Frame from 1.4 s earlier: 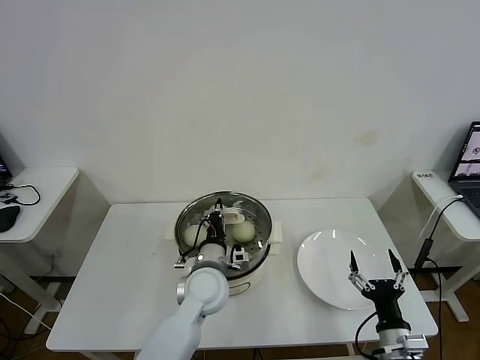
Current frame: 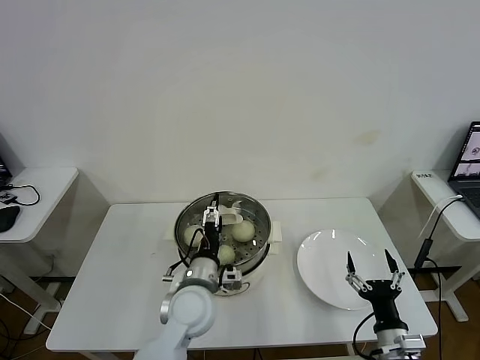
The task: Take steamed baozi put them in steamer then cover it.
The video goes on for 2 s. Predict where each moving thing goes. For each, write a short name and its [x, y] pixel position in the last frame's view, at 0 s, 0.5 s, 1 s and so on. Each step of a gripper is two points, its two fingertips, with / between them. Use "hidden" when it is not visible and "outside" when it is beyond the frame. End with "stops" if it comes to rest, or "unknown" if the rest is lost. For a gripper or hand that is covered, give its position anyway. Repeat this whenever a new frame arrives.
robot's left gripper: [219, 197]/[222, 220] [210, 203]/[220, 226] [154, 228]/[187, 243] [112, 275]/[150, 276] [100, 294]/[137, 290]
robot's right gripper: [387, 250]/[352, 251] [389, 252]/[354, 253] [383, 261]/[349, 263] [371, 287]/[338, 292] [359, 301]/[327, 306]

